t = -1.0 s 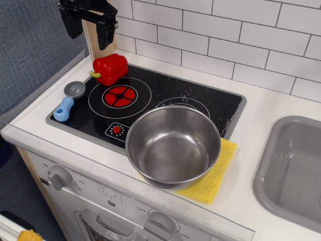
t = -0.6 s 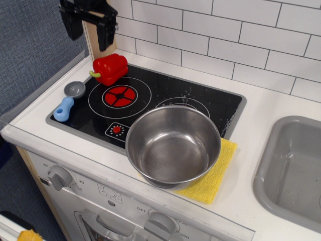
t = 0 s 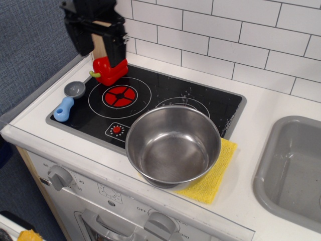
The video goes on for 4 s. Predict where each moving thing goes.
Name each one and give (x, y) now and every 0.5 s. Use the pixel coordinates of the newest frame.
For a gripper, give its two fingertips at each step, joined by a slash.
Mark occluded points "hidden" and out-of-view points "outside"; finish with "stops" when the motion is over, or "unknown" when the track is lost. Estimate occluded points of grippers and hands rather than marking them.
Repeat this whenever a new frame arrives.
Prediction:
stainless steel pot: (173, 147) (173, 147) (173, 147) (174, 147) (181, 123) (183, 88) (173, 74) (163, 68) (157, 71)
black robot gripper: (86, 54)/(115, 66) (109, 95)/(137, 114) (120, 122)/(148, 143) (129, 130)/(142, 141) (141, 107)/(146, 111) (144, 73)/(149, 76) (136, 62)/(142, 65) (127, 57)/(133, 60) (121, 60)/(136, 63)

